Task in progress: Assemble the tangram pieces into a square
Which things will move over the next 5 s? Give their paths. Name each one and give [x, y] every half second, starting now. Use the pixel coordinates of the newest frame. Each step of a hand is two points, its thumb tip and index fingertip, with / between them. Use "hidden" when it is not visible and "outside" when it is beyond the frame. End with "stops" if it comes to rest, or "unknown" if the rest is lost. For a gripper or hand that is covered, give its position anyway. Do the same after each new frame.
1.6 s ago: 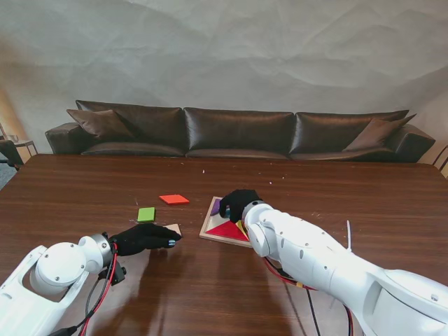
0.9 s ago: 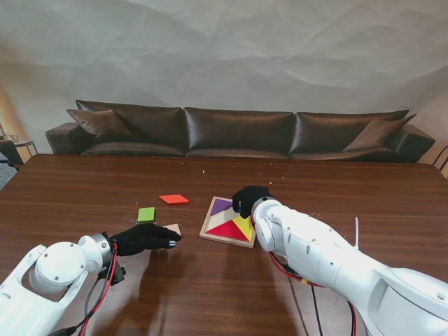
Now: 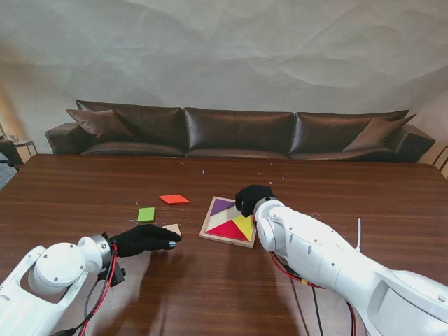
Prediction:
left black-gloved robot hand: [174, 244]/[181, 239] [175, 241]/[182, 235] [176, 233]/[182, 229] [173, 221]/[178, 217] [171, 209]/[174, 206] [160, 208]/[162, 200] [146, 211]/[146, 196] [144, 217]/[144, 198] [143, 221]/[147, 201] stops
right black-gloved robot hand: [245, 215]/[239, 208] [240, 209]/[234, 199] [235, 205]/[233, 196] [235, 206]/[234, 198] [241, 209]/[240, 201] [243, 211]/[242, 202] [243, 211]/[242, 203] [244, 211]/[243, 203] stops

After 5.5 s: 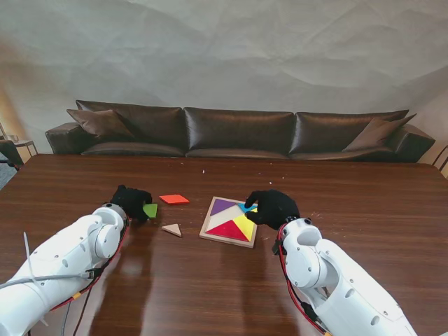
green square piece: [149, 211] [150, 212] [150, 214] [149, 216] [148, 217] [149, 217] [148, 220] [146, 223] [146, 222] [146, 218] [160, 209]
left black-gloved robot hand: [146, 219]/[149, 203] [147, 220]/[150, 204] [146, 222]/[150, 206] [145, 223]/[149, 208] [145, 225]/[148, 209] [145, 225]/[149, 209] [145, 228]/[149, 211] [143, 227]/[146, 213] [141, 226]/[145, 216] [141, 222]/[144, 212] [156, 213]/[159, 202]

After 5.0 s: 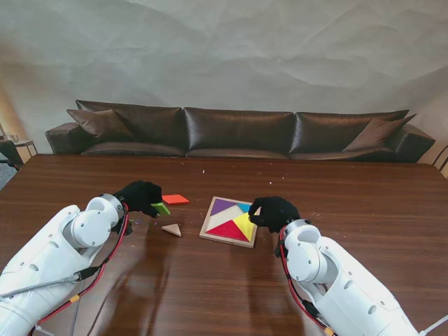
green square piece: [160, 209] [195, 203] [212, 204] [220, 206] [224, 209] [225, 211] stops
left black-gloved robot hand: [156, 213]/[159, 202] [190, 209]/[191, 197] [209, 210]/[208, 197] [217, 213]/[215, 199] [221, 215]/[220, 201] [224, 214]/[223, 202] [225, 213]/[224, 202] [225, 212]/[225, 202] [227, 210]/[226, 202] [225, 208]/[225, 201] [221, 209]/[220, 202]
right black-gloved robot hand: [250, 218]/[251, 213] [256, 216]/[256, 211] [262, 213]/[263, 208] [265, 213]/[266, 208] stops

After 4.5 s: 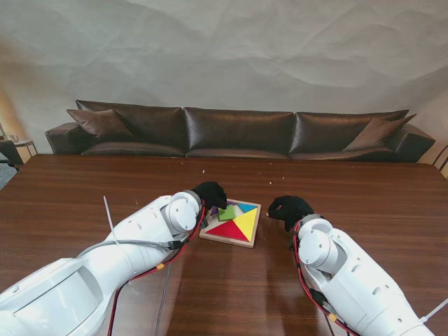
left black-gloved robot hand: [225, 208]/[225, 201] [220, 209]/[219, 202] [216, 210]/[214, 202] [221, 211]/[218, 203] [223, 209]/[222, 202] [225, 208]/[223, 201] [227, 208]/[225, 201] [229, 209]/[228, 202] [229, 208]/[229, 201] [220, 206]/[220, 200] [202, 208]/[202, 201]

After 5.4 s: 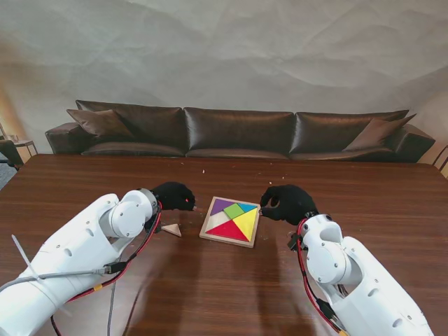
left black-gloved robot hand: [194, 209]/[194, 201] [179, 220]/[178, 208] [175, 228]/[178, 214] [172, 230]/[181, 216] [172, 231]/[183, 220] [174, 232]/[184, 221] [174, 233]/[185, 223] [171, 237]/[185, 224] [171, 238]/[185, 223] [172, 237]/[185, 223] [174, 235]/[185, 223]
right black-gloved robot hand: [260, 211]/[262, 205] [257, 219]/[257, 210] [257, 220]/[257, 213] [258, 221]/[258, 214] [258, 221]/[258, 215] [257, 221]/[258, 216] stops

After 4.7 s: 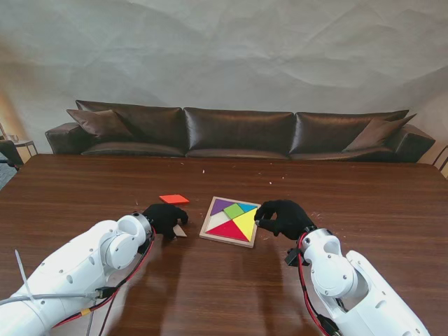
small tan triangle piece: [178, 231] [181, 230] [180, 233] [179, 235] [179, 235] [186, 229] [197, 223] [207, 221] [213, 221] stops
left black-gloved robot hand: [173, 236]/[185, 223] [174, 234]/[185, 223] [174, 235]/[183, 228] [174, 236]/[182, 230] [174, 237]/[183, 231] [181, 229]/[190, 226] [193, 222]/[202, 221] [203, 219]/[211, 221] [209, 219]/[217, 222] stops

